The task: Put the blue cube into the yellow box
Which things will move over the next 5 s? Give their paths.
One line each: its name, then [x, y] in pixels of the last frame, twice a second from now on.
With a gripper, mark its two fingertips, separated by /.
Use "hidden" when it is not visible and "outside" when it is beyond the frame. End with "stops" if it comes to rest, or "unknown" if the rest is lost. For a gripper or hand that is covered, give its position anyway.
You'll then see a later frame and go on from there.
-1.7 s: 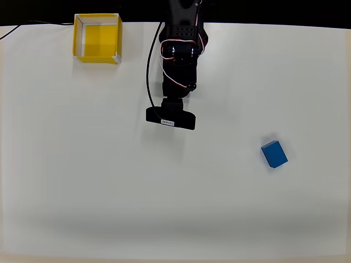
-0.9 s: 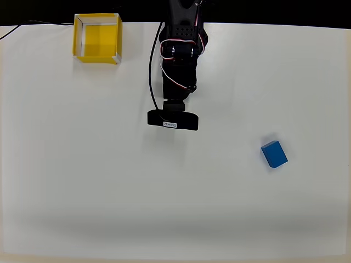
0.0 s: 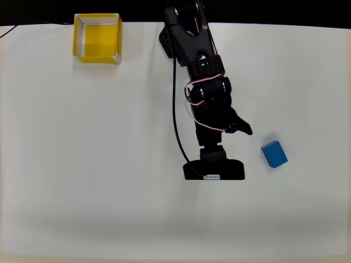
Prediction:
blue cube: [274, 154] [274, 154] [274, 154] [274, 154] [274, 154] [275, 153] [239, 167] [179, 190] [139, 169] [113, 118] [87, 67]
gripper: [216, 145]/[250, 139] [249, 165]/[281, 155] [260, 167]/[290, 156] [266, 160]/[294, 149] [267, 162]/[291, 152] [268, 160]/[281, 154] [261, 165]/[274, 159] [190, 204]/[207, 203] [82, 160]/[97, 170] [63, 87]/[71, 101] [69, 50]/[72, 65]

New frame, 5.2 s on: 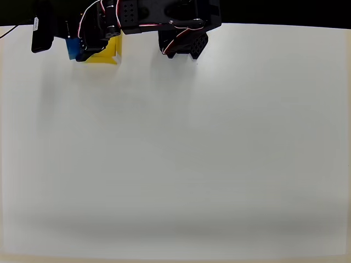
blue cube: [76, 47] [87, 35] [89, 30] [89, 33] [96, 39] [101, 44] stops
gripper: [75, 41]/[77, 56] [87, 25]/[86, 40] [88, 24]/[87, 39] [94, 28]/[92, 42] [98, 30]/[96, 48] [96, 27]/[95, 37] [94, 33]/[94, 33] [135, 100]/[135, 100] [178, 110]/[178, 110] [177, 98]/[177, 98] [177, 98]/[177, 98]

